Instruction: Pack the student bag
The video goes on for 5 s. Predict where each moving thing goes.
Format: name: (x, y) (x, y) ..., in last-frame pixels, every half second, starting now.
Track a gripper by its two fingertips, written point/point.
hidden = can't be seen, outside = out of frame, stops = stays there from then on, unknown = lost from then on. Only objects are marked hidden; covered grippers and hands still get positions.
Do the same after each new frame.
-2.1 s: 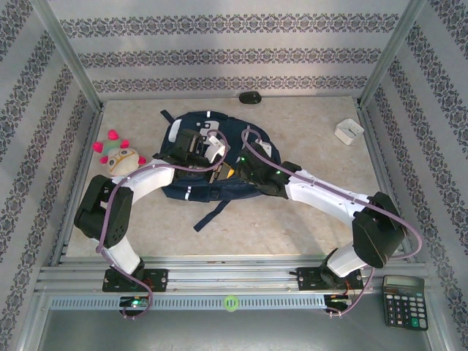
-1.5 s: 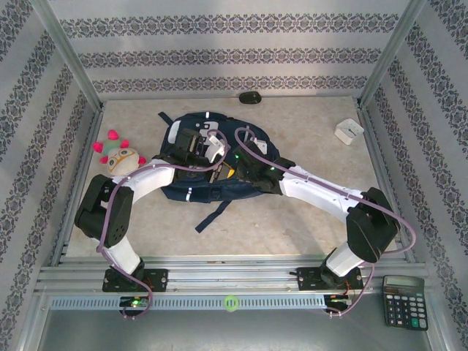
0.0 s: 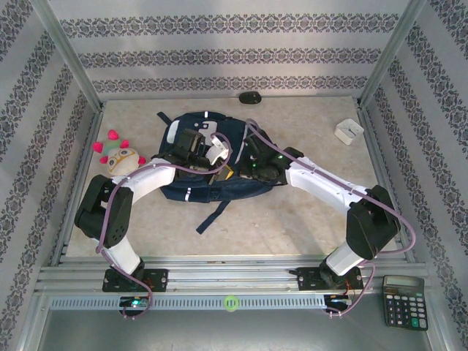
navy blue backpack: (218, 157) (217, 158) (214, 161) (210, 163) (210, 164) (211, 166) (212, 167) (212, 167) (212, 171) (213, 174) (210, 171)
left gripper: (229, 176)/(233, 172) (227, 178)/(232, 174) (218, 182)/(221, 178) (223, 196)/(227, 191) (235, 195)/(238, 191) (226, 196)/(229, 191) (223, 198)/(226, 192) (236, 193)/(239, 187) (222, 195)/(224, 190) (218, 199)/(220, 194) (215, 203)/(218, 198)
right gripper: (240, 175)/(239, 170) (246, 175)/(246, 169) (252, 175)/(250, 169) (249, 186)/(248, 180) (253, 185)/(251, 179) (253, 187)/(251, 181) (254, 189)/(252, 183) (255, 188)/(253, 182) (255, 185)/(254, 179) (252, 180)/(251, 174) (252, 168)/(252, 163)

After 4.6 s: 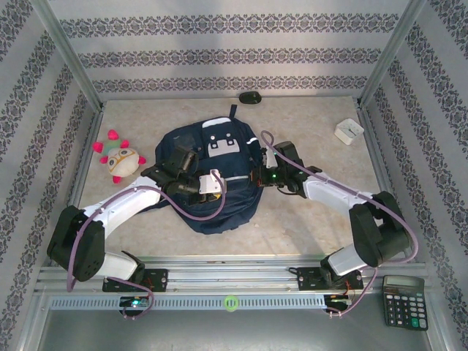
navy blue backpack: (213, 174) (209, 171) (211, 172) (212, 174) (224, 170) (232, 167) (233, 167) (232, 167) (232, 167) (230, 166) (228, 165)
left gripper: (218, 200)/(219, 195) (214, 204)/(218, 199) (210, 189)/(211, 180) (205, 174)/(204, 159) (217, 166)/(218, 153) (216, 185)/(223, 172) (236, 200)/(238, 185) (232, 197)/(238, 181) (229, 193)/(237, 177) (216, 183)/(222, 167) (200, 171)/(201, 155)
right gripper: (252, 179)/(251, 173) (252, 167)/(252, 161) (254, 177)/(253, 167) (256, 189)/(254, 174) (255, 197)/(254, 182) (267, 197)/(267, 184) (271, 201)/(269, 186) (267, 199)/(264, 185) (263, 198)/(259, 183) (258, 191)/(256, 176) (254, 182)/(255, 167)

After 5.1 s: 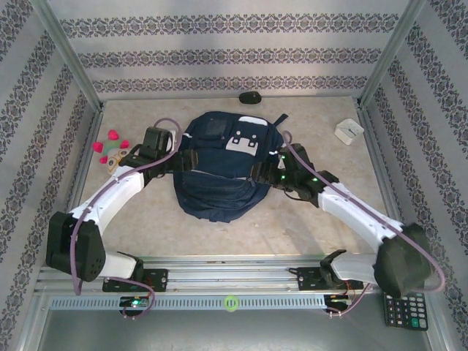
navy blue backpack: (227, 165) (225, 161) (223, 157) (222, 155) (222, 143) (226, 132) (234, 131) (244, 150) stops
left gripper: (196, 167)/(195, 152) (205, 173)/(207, 162) (215, 179)/(218, 173) (224, 179)/(226, 174) (219, 130)/(222, 125) (224, 113)/(227, 107) (234, 121)/(237, 115) (235, 161)/(238, 152) (223, 163)/(229, 149) (212, 167)/(216, 151) (182, 173)/(183, 155)
right gripper: (252, 179)/(254, 165) (253, 175)/(255, 161) (254, 170)/(256, 157) (254, 182)/(257, 170) (256, 174)/(260, 162) (256, 165)/(260, 152) (261, 158)/(265, 147) (278, 159)/(282, 147) (271, 160)/(275, 146) (277, 159)/(280, 144) (298, 169)/(298, 154)

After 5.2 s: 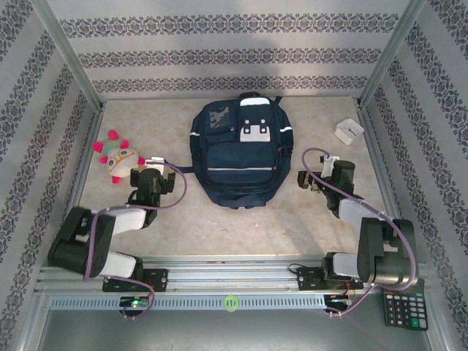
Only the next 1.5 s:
left gripper: (172, 190)/(173, 173) (162, 184)/(162, 167) (164, 183)/(164, 167) (165, 182)/(165, 166)
right gripper: (300, 186)/(299, 173) (297, 179)/(296, 165) stops

